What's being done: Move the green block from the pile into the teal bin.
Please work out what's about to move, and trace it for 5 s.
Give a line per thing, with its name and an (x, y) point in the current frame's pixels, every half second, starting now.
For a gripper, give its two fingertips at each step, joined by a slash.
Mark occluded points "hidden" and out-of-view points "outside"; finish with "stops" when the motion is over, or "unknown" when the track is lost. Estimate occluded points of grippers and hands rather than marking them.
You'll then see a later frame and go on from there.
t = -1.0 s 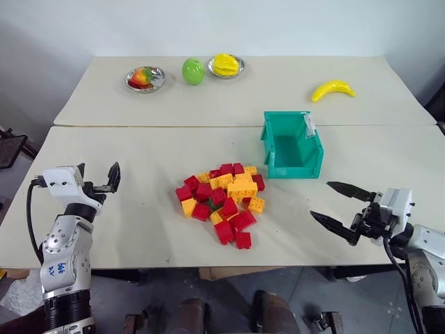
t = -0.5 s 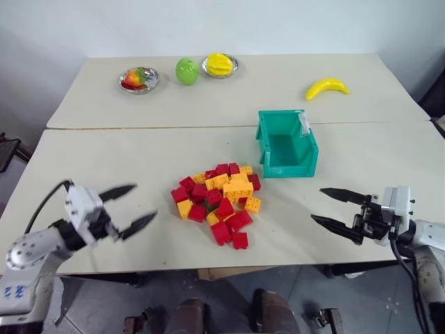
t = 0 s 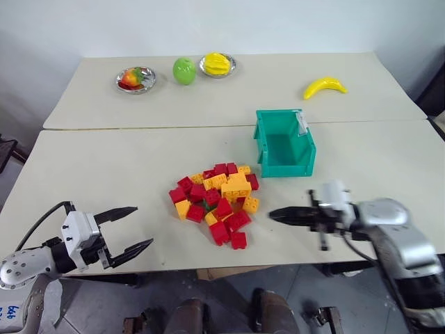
yellow stepped block: (236, 187) (219, 166) (208, 154) (210, 154) (212, 154) (211, 154) (212, 154) (207, 154) stops
long yellow block: (215, 182) hidden (245, 153) (243, 153) (242, 154) (243, 154) (242, 154) (238, 154) stops
yellow curved block: (217, 216) (214, 217) (210, 218) (212, 217) (213, 216) (213, 216) (225, 211) (202, 214) (201, 216) (201, 227) (201, 227)
red sloped block: (223, 208) (221, 208) (218, 209) (219, 208) (221, 207) (220, 208) (263, 214) (260, 214) stops
red rectangular block: (220, 233) (217, 234) (214, 234) (215, 234) (216, 233) (216, 233) (221, 238) (211, 236) (211, 237) (211, 242) (212, 242)
left gripper: (138, 208)/(154, 239) (140, 200)/(157, 229) (143, 194)/(162, 222) (143, 196)/(161, 223) (143, 198)/(161, 225) (149, 200)/(165, 228) (152, 200)/(168, 228) (152, 202)/(168, 230) (149, 204)/(167, 232) (150, 206)/(167, 235) (153, 204)/(168, 235)
right gripper: (270, 212)/(269, 216) (236, 186)/(236, 189) (215, 178)/(215, 183) (224, 171)/(224, 187) (233, 164)/(234, 191) (205, 174)/(203, 207) (232, 184)/(228, 205) (211, 182)/(204, 203) (214, 185)/(209, 203) (213, 192)/(212, 211) (213, 189)/(214, 208)

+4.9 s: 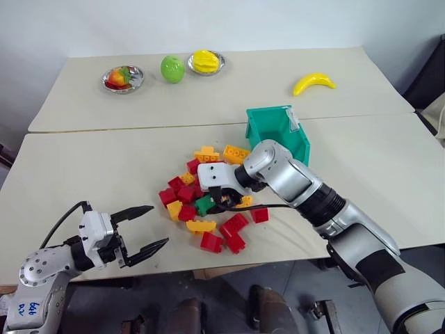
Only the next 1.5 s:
green block: (205, 205) (227, 181) (250, 157) (268, 138)
left gripper: (154, 207)/(169, 238) (148, 194)/(166, 223) (141, 181)/(163, 207) (125, 175)/(149, 198)
right gripper: (206, 195)/(208, 212) (244, 168)/(239, 189) (282, 141)/(270, 166) (313, 144)/(299, 175)

